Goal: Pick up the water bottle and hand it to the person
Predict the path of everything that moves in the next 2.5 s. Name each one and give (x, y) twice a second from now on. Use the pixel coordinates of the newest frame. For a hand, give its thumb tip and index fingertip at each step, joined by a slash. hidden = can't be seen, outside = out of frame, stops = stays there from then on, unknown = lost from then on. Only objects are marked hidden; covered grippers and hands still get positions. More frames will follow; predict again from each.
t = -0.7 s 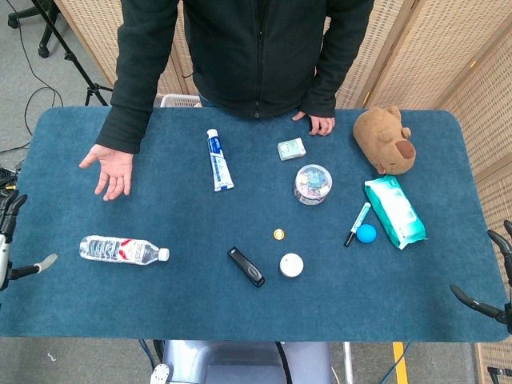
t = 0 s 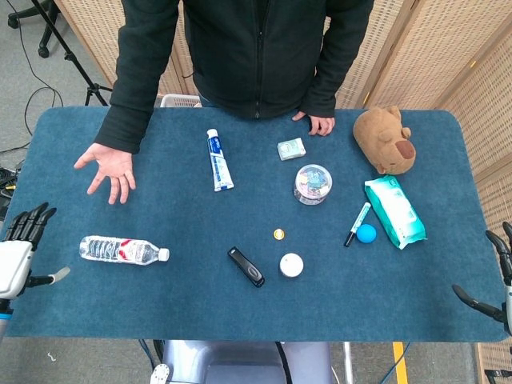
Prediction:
clear plastic water bottle: (123, 250) (123, 250) (125, 248) (97, 215) (80, 181) (84, 161)
left robot hand: (69, 270)/(55, 209) (106, 266)/(112, 214) (117, 261)/(121, 229) (86, 231)/(85, 202) (69, 199)/(65, 170) (76, 179)/(58, 129)
right robot hand: (453, 286)/(486, 231) (452, 286)/(485, 231) (450, 286)/(483, 231) (449, 287)/(481, 232) (447, 287)/(477, 232) (444, 287)/(472, 232)
human hand on the left: (75, 167)/(88, 193) (72, 166)/(86, 193) (76, 167)/(89, 191) (75, 166)/(89, 189) (70, 164)/(82, 188) (76, 149)/(77, 183)

